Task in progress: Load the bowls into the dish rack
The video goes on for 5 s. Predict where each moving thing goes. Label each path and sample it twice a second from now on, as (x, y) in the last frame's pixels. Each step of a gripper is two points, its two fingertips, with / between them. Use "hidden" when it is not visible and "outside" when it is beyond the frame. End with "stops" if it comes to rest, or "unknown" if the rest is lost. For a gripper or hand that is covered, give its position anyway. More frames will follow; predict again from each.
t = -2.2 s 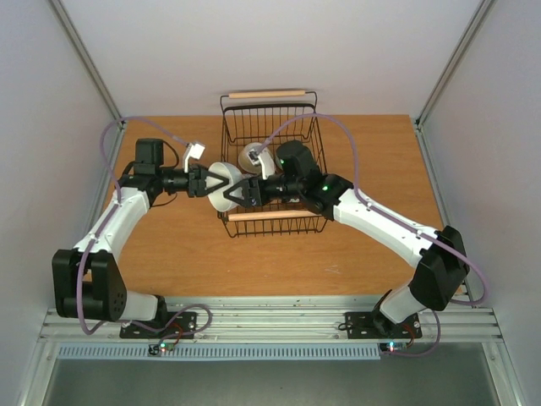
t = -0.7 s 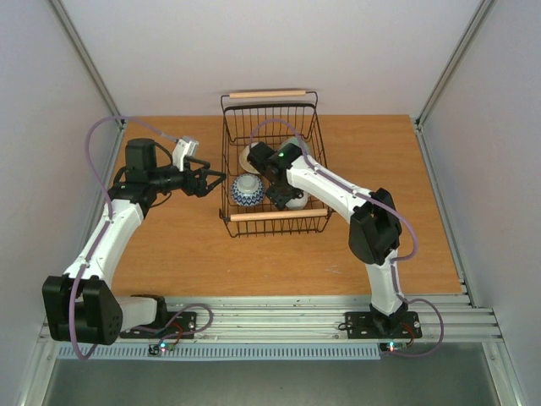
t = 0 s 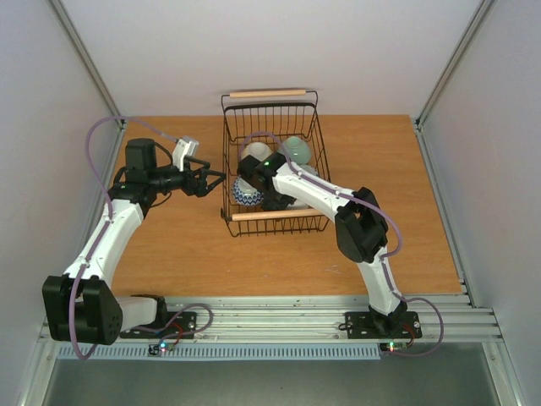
plain white bowl: (293, 200) (287, 204) (280, 205) (274, 207) (262, 207) (259, 207) (259, 208) (259, 209) (258, 210) (258, 210) hidden
black wire dish rack with wooden handles: (274, 166) (268, 167) (264, 169) (261, 170) (260, 171) (260, 171) (260, 171) (260, 171) (260, 171) (258, 175) (252, 184)
yellow patterned bowl: (256, 156) (255, 158) (253, 160) (251, 161) (250, 162) (250, 162) (250, 162) (250, 162) (250, 162) (248, 165) (243, 173)
pale green bowl: (294, 151) (293, 155) (291, 159) (289, 162) (288, 162) (288, 162) (288, 162) (288, 162) (288, 162) (286, 166) (281, 176)
blue zigzag bowl: (247, 189) (242, 192) (239, 194) (236, 195) (233, 194) (232, 189) (233, 188) (233, 187) (233, 187) (231, 190) (226, 199)
white bowl with dark dots: (303, 179) (299, 183) hidden hidden (292, 194) (292, 191) (292, 191) (292, 191) (292, 191) (289, 198) (283, 213)
robot's left gripper: (209, 162)/(225, 174) (209, 162)/(225, 174) (209, 162)/(225, 175) (210, 162)/(225, 175) (210, 163)/(225, 176) (210, 168)/(223, 181) (210, 175)/(224, 187) (200, 172)/(221, 186) (192, 171)/(216, 184) (179, 165)/(206, 178) (153, 141)/(188, 153)
robot's right gripper: (277, 211)/(288, 184) (267, 217)/(278, 189) (257, 218)/(268, 190) (252, 220)/(262, 192) (238, 216)/(248, 188) (237, 215)/(246, 187) (242, 216)/(250, 188) (241, 218)/(249, 189) (242, 218)/(250, 189) (241, 219)/(249, 190) (231, 236)/(235, 206)

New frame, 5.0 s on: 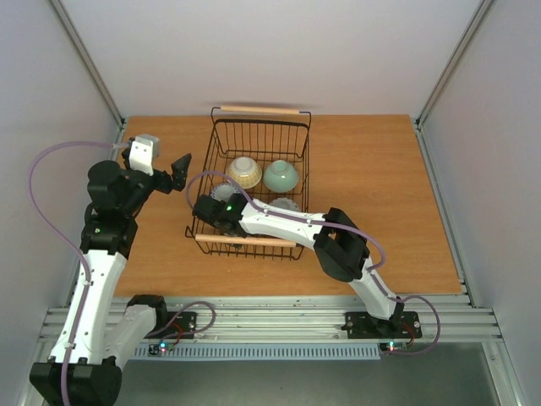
plain white bowl: hidden (249, 223) (246, 225) (247, 228) (253, 228) (258, 225) (256, 230) (254, 243) (255, 253) (255, 257) (255, 257)
black wire dish rack with wooden handles: (252, 184) (252, 184) (252, 184) (255, 186) (259, 189) (261, 191) (261, 195) (257, 200) stops
yellow patterned bowl: (243, 173) (243, 173) (243, 173) (244, 174) (245, 178) (246, 181) (245, 185) (243, 190) stops
pale green bowl: (281, 176) (281, 176) (281, 176) (281, 178) (283, 179) (284, 181) (283, 185) (281, 190) stops
blue zigzag bowl: (226, 199) (226, 199) (226, 199) (227, 201) (230, 206) (231, 209) (231, 214) (230, 219) (229, 223) stops
white bowl with dark dots: (283, 213) (281, 216) (281, 217) (284, 217) (289, 218) (291, 219) (291, 222) (289, 228) stops
robot's left gripper: (154, 141)/(188, 153) (155, 141)/(189, 154) (157, 141)/(191, 154) (157, 141)/(191, 154) (158, 142)/(192, 154) (159, 142)/(192, 154) (159, 142)/(192, 154) (158, 142)/(192, 154) (158, 142)/(191, 154) (160, 142)/(193, 155) (163, 147)/(195, 157)
robot's right gripper: (231, 236)/(235, 206) (230, 235)/(235, 205) (222, 235)/(229, 204) (226, 237)/(233, 207) (240, 243)/(243, 213) (245, 241)/(245, 211) (239, 247)/(237, 216) (233, 256)/(232, 224) (231, 259)/(231, 226) (254, 215)/(269, 185) (337, 179)/(371, 171)

